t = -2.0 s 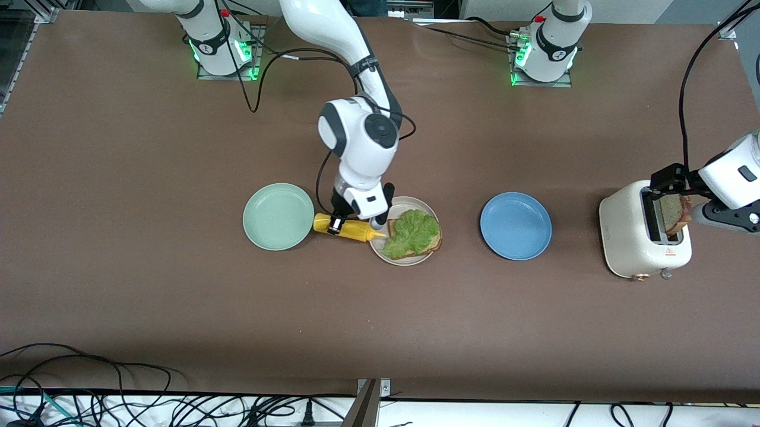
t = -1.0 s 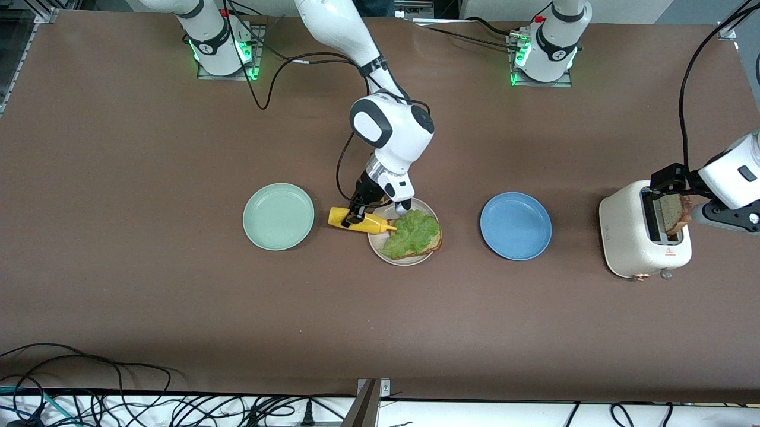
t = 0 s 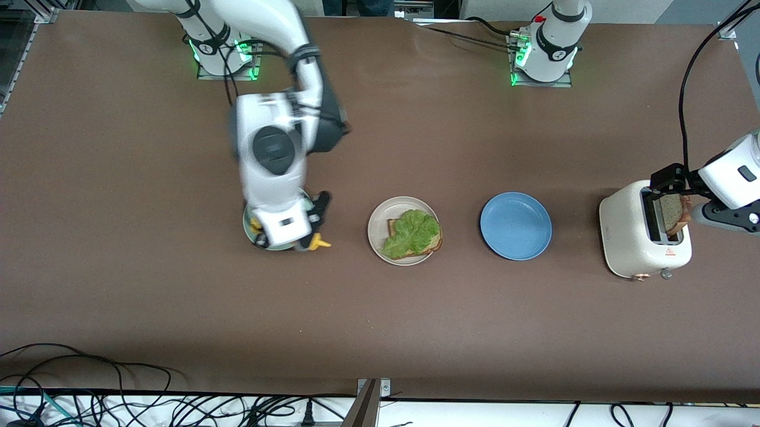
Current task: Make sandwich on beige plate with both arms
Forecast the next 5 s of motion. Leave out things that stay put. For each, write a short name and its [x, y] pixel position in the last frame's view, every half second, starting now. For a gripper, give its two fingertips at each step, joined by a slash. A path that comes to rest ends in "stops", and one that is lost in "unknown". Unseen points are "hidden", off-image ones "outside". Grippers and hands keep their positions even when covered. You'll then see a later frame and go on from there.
yellow mustard bottle: [286, 234] [208, 234] [167, 211] [163, 186] [173, 182] stops
toasted bread slice: [672, 213] [672, 213] [672, 213] [672, 213] [672, 213] [672, 213] [672, 211] [672, 210] [673, 210] [677, 208] [679, 200]
robot's left gripper: [655, 195]/[708, 207] [655, 195]/[708, 207] [655, 195]/[708, 207] [655, 195]/[708, 207] [656, 195]/[708, 206] [657, 195]/[708, 205] [678, 202]/[722, 208] [676, 205]/[715, 209] [670, 202]/[687, 203] [680, 201]/[685, 201] [698, 186]/[702, 186]
robot's right gripper: [273, 235]/[276, 229] [202, 234]/[204, 227] [170, 211]/[171, 205] [174, 191]/[173, 184] [183, 188]/[183, 182] [188, 189]/[188, 183] [193, 192]/[193, 188] [192, 197]/[193, 183] [178, 208]/[179, 178] [139, 210]/[139, 179] [103, 220]/[103, 184]

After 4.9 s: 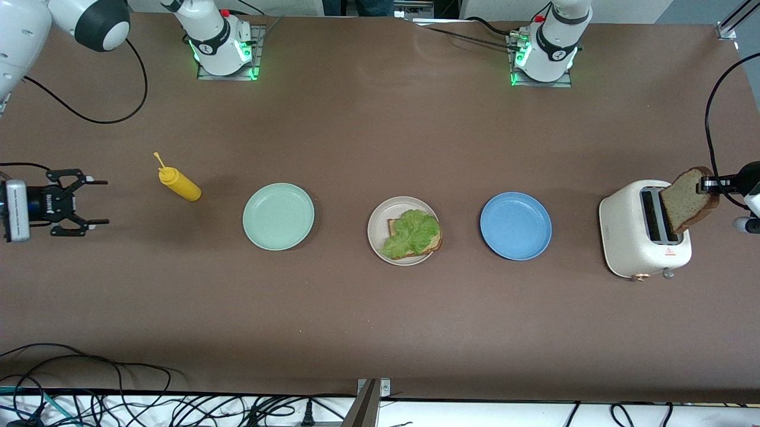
toasted bread slice: [688, 200] [644, 198] [570, 206] [489, 215] [429, 215] [413, 219] [411, 227] stops
robot's left gripper: [699, 188]/[703, 188] [654, 185]/[658, 186] [582, 183]/[584, 184] [505, 206]/[507, 207] [433, 206]/[435, 207] [421, 215]/[422, 216] [423, 222]/[427, 225] [438, 225]/[451, 237] [477, 206]/[496, 225] [540, 191]/[571, 211] [588, 183]/[630, 200]
robot's right gripper: [110, 219]/[109, 183] [101, 214]/[108, 183] [99, 203]/[114, 185] [87, 196]/[109, 186] [88, 184]/[128, 178] [82, 184]/[128, 179] [90, 185]/[135, 179] [98, 187]/[142, 180] stops

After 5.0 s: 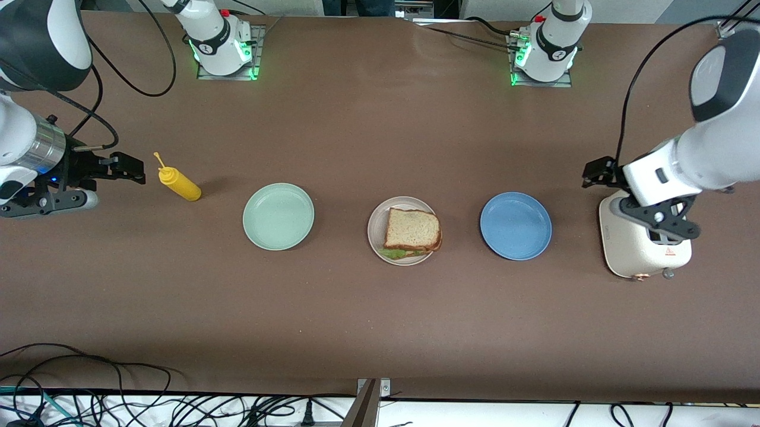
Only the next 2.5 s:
robot's left gripper: [588, 183]/[630, 200] [613, 162]/[661, 174] [612, 157]/[659, 168] [610, 154]/[657, 165] [618, 156]/[666, 165] [625, 158]/[672, 164]

